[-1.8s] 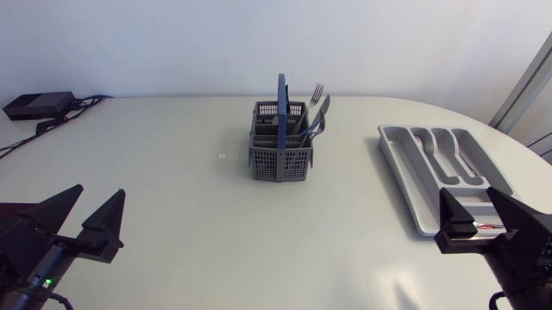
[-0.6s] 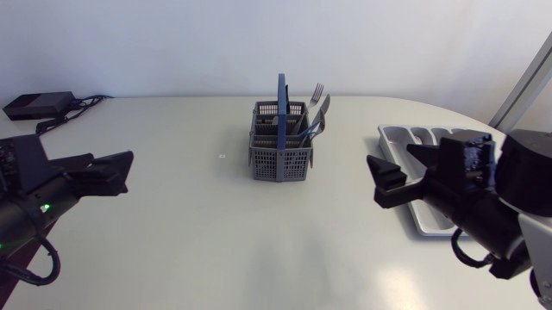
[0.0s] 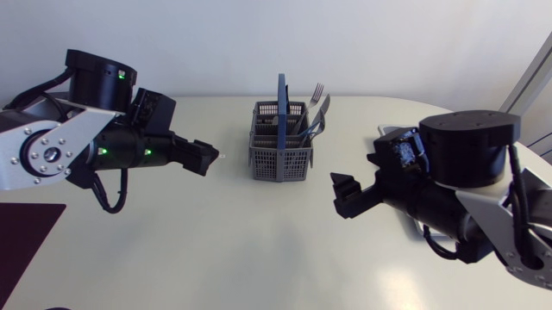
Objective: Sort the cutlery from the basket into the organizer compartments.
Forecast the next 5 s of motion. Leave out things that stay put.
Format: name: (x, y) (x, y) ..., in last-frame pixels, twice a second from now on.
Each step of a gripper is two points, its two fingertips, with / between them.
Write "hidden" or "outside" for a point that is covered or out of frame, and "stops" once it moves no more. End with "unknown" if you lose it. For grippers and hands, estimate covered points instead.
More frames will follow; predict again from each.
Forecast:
grey cutlery basket with blue handle: (281, 138) (281, 138) (274, 149) (266, 159) (254, 174) (248, 182) (248, 182) (248, 182) (244, 177) stops
metal fork: (306, 140) (306, 140) (300, 153) (295, 166) (285, 185) (279, 195) (279, 195) (279, 195) (272, 193) (267, 192) (267, 192)
robot's left gripper: (188, 149)/(221, 161) (258, 134)/(283, 147) (281, 133)/(294, 139) (281, 141)/(286, 144) (238, 191)/(248, 205) (184, 192)/(194, 203) (199, 220)/(199, 220) (229, 244)/(229, 244) (209, 216)/(209, 216) (200, 222)/(200, 222) (205, 218)/(205, 218)
robot's right gripper: (330, 177)/(369, 158) (331, 185)/(371, 163) (327, 196)/(363, 172) (332, 192)/(368, 169) (344, 188)/(379, 169) (339, 172)/(371, 157) (341, 179)/(374, 163) (339, 180)/(372, 164) (320, 150)/(348, 144) (311, 126)/(318, 128) (287, 130)/(288, 131)

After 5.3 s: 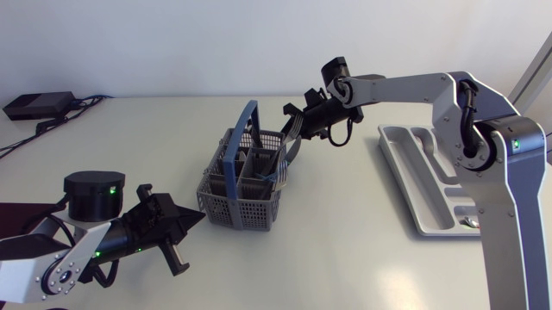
grey cutlery basket with blue handle: (242, 175) (237, 186) (235, 193) (241, 196) (250, 197) (260, 192) (265, 191) stops
metal fork: (267, 192) (252, 209) (237, 222) (222, 225) (214, 222) (217, 210) (224, 209) stops
robot's left gripper: (205, 221)/(205, 221) (195, 222)/(195, 222) (184, 217)/(184, 217) (187, 209)/(187, 209) (200, 194)/(200, 194) (213, 181)/(213, 181) (211, 174)/(211, 175) (178, 164)/(183, 171) (185, 184)/(190, 194) (188, 195)/(192, 207) (196, 198)/(198, 212)
robot's right gripper: (279, 137)/(280, 138) (287, 164)/(288, 165) (280, 160)/(282, 160) (292, 179)/(293, 180) (304, 197)/(305, 198) (312, 197)/(313, 198) (323, 197)/(328, 198) (335, 189)/(355, 187) (336, 195)/(361, 185) (333, 213)/(361, 193) (330, 222)/(357, 196)

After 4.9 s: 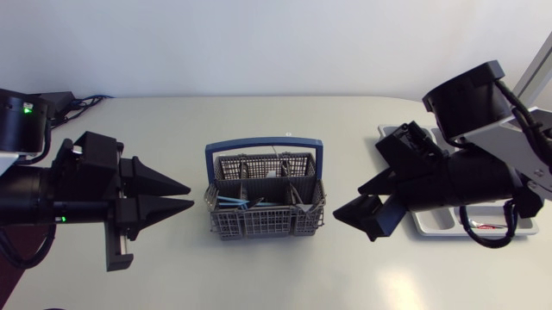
robot's left gripper: (192, 199)/(195, 213) (202, 194)/(204, 215) (209, 192)/(208, 217) (213, 196)/(212, 211) (217, 206)/(217, 209) (212, 195)/(211, 208) (196, 205)/(197, 226) (193, 200)/(199, 221) (200, 205)/(207, 225) (202, 211)/(209, 232) (202, 214)/(209, 234)
robot's right gripper: (332, 219)/(360, 194) (324, 223)/(351, 194) (294, 215)/(322, 182) (285, 220)/(311, 186) (286, 222)/(311, 189) (284, 226)/(309, 192) (260, 189)/(289, 154) (247, 211)/(267, 173) (238, 216)/(250, 189) (237, 196)/(239, 192) (233, 202)/(243, 181)

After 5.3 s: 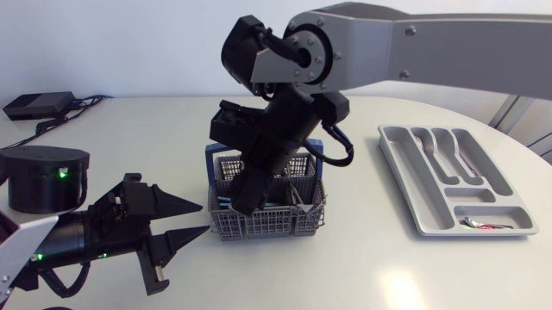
metal fork: (235, 213) (235, 212) (235, 212) (231, 204) (227, 195) (225, 190) (228, 198) (230, 226) (231, 267) (224, 283) (226, 284)
robot's left gripper: (203, 215)/(210, 236) (202, 217)/(209, 238) (202, 217)/(209, 237) (200, 215)/(207, 237) (200, 209)/(208, 230) (198, 206)/(206, 227) (194, 203)/(204, 227) (196, 218)/(205, 246) (206, 243)/(212, 278) (218, 269)/(220, 303) (228, 278)/(229, 292)
robot's right gripper: (234, 212)/(245, 189) (238, 212)/(242, 204) (237, 213)/(237, 212) (230, 197)/(230, 197) (227, 187)/(227, 187) (233, 184)/(233, 184) (236, 193)/(236, 193) (244, 230)/(244, 230) (247, 277)/(247, 277) (240, 295)/(240, 295) (239, 296)/(239, 296)

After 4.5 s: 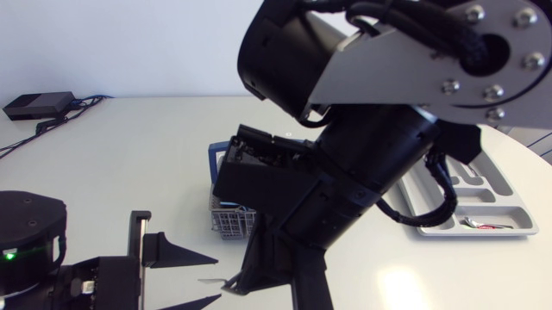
metal fork: (224, 283) (226, 284) (227, 275) (227, 223) (222, 166) (223, 161) (225, 183) (230, 184) (234, 187) (253, 182) (339, 147)
robot's left gripper: (218, 269)/(220, 303) (228, 278)/(229, 292) (232, 287)/(232, 288) (224, 245)/(224, 245) (227, 193)/(227, 193) (241, 193)/(241, 193) (244, 221)/(244, 221) (250, 223)/(250, 223) (252, 225)/(252, 225) (248, 207)/(253, 228) (212, 194)/(225, 237)
robot's right gripper: (240, 295)/(240, 295) (239, 296)/(239, 296) (241, 292)/(241, 290) (252, 241)/(264, 192) (235, 200)/(258, 160) (232, 199)/(255, 161) (233, 210)/(250, 167) (226, 205)/(237, 172) (222, 202)/(226, 192) (227, 206)/(227, 206) (294, 158)/(294, 158)

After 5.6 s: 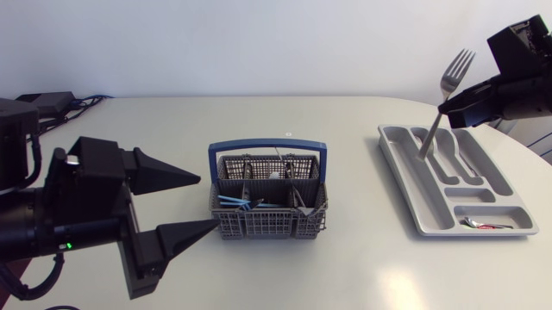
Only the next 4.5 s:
metal fork: (442, 106) (452, 121) (461, 137) (460, 145) (447, 157) (444, 160) hidden hidden hidden hidden
robot's left gripper: (202, 186)/(222, 232) (205, 187)/(226, 236) (211, 192)/(231, 242) (218, 199)/(237, 251) (216, 197)/(236, 249) (232, 190)/(252, 241) (286, 199)/(299, 235) (313, 204)/(323, 233) (320, 211)/(323, 219) (316, 193)/(316, 193)
robot's right gripper: (438, 111)/(438, 111) (463, 134)/(463, 134) (470, 141)/(470, 141) (460, 147)/(461, 147) (446, 158)/(461, 157) (425, 138)/(458, 129) (388, 179)/(420, 162) (387, 190)/(419, 173) (386, 193)/(417, 175) (383, 193)/(414, 174)

